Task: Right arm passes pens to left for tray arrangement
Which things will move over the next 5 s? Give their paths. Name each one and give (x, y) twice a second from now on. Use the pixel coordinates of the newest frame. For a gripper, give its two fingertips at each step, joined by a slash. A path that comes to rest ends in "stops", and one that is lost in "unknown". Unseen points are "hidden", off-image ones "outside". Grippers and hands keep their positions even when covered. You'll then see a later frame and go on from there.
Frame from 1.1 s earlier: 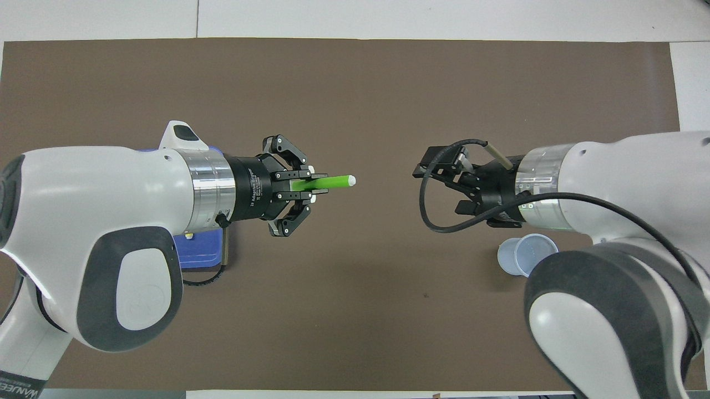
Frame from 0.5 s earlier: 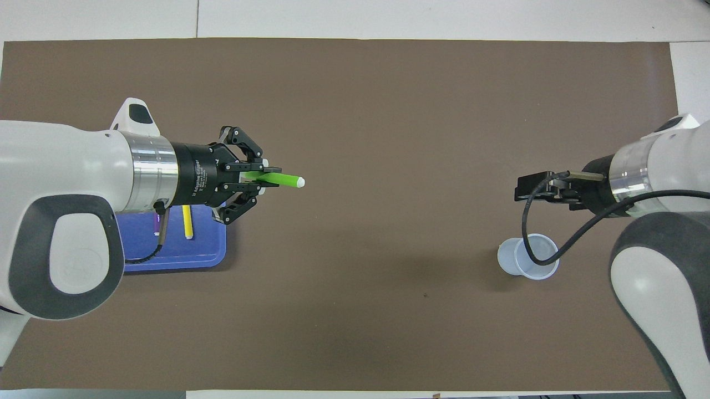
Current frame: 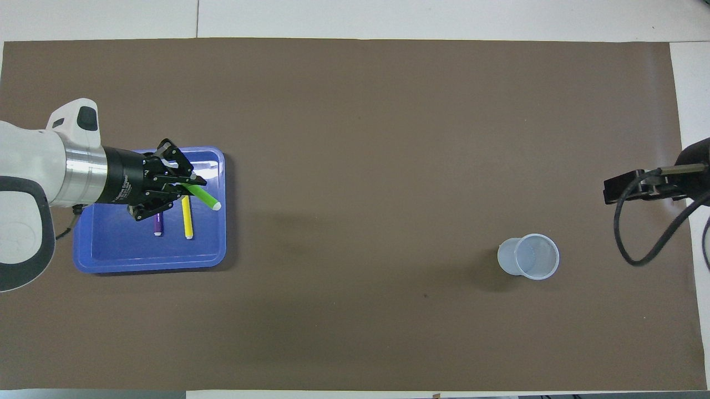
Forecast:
green pen: (194, 190) (125, 196) (117, 198) (120, 208) (123, 217) stops
robot's left gripper: (178, 183)/(173, 190) (130, 194)/(123, 197) (124, 199)/(116, 201) (127, 208)/(119, 209) (127, 218)/(115, 220) (133, 214)/(94, 221) (135, 195)/(92, 199) (150, 186)/(102, 186) (125, 191)/(66, 193) (118, 200)/(56, 202) (139, 197)/(81, 199)
robot's right gripper: (694, 191)/(627, 194) (697, 187)/(631, 189) (692, 187)/(627, 190) (688, 186)/(623, 190) outside/(647, 191) outside/(651, 190) outside/(657, 189) stops

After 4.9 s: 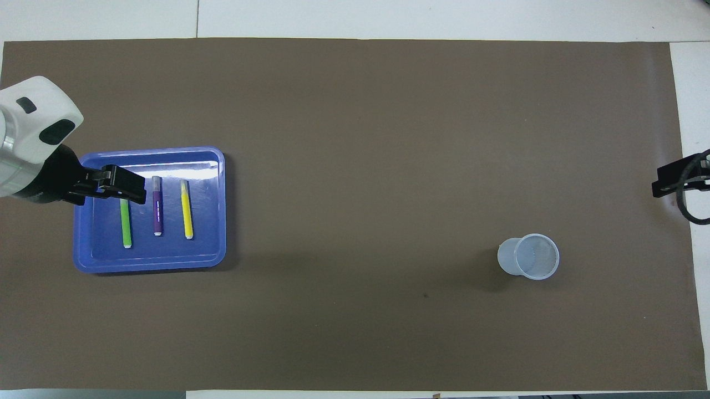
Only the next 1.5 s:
robot's left gripper: (139, 195)/(82, 197) (128, 198)/(68, 200) stops

